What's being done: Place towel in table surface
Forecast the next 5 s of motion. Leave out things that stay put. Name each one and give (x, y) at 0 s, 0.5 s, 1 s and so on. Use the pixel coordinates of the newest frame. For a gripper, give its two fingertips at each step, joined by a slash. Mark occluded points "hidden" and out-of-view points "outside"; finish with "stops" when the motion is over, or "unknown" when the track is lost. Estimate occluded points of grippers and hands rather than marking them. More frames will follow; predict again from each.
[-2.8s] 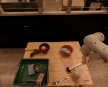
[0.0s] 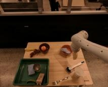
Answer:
robot's right gripper: (74, 58)/(71, 47) (73, 57)/(70, 46) (73, 55)/(69, 45) (72, 55)/(68, 45) (72, 54)/(68, 45) (71, 54)/(67, 44) (71, 54)/(67, 45) (71, 54)/(66, 45) (70, 54)/(66, 46) (70, 55)/(66, 46) (70, 55)/(66, 47)

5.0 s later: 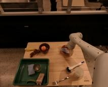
robot's right gripper: (70, 55)/(66, 47) (70, 55)/(65, 47) (69, 55)/(65, 47) (69, 55)/(65, 46) (69, 54)/(64, 46) (69, 53)/(65, 44) (69, 52)/(65, 44) (68, 51)/(66, 46) (68, 52)/(65, 45) stops

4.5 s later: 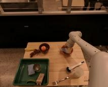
small gray towel: (65, 50) (65, 50) (65, 50) (65, 50) (64, 50) (64, 49) (64, 49) (63, 48) (62, 48) (61, 48) (60, 48)
robot's right gripper: (68, 52)/(65, 46) (68, 53)/(65, 46) (68, 53)/(65, 46) (67, 52)/(66, 49) (67, 50)/(66, 50) (66, 50)/(66, 49) (66, 49)/(66, 48) (65, 48)/(65, 47) (66, 48)/(66, 47) (64, 48)/(64, 47) (63, 48)/(62, 48)

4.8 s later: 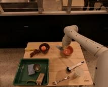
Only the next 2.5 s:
small gray towel: (60, 48) (59, 49) (58, 50) (57, 50) (55, 51) (54, 51)
robot's right gripper: (64, 48)/(63, 48) (62, 49)/(61, 48) (61, 49)/(60, 49) (59, 50)/(59, 50) (58, 50)/(58, 50) (57, 51)/(57, 50)

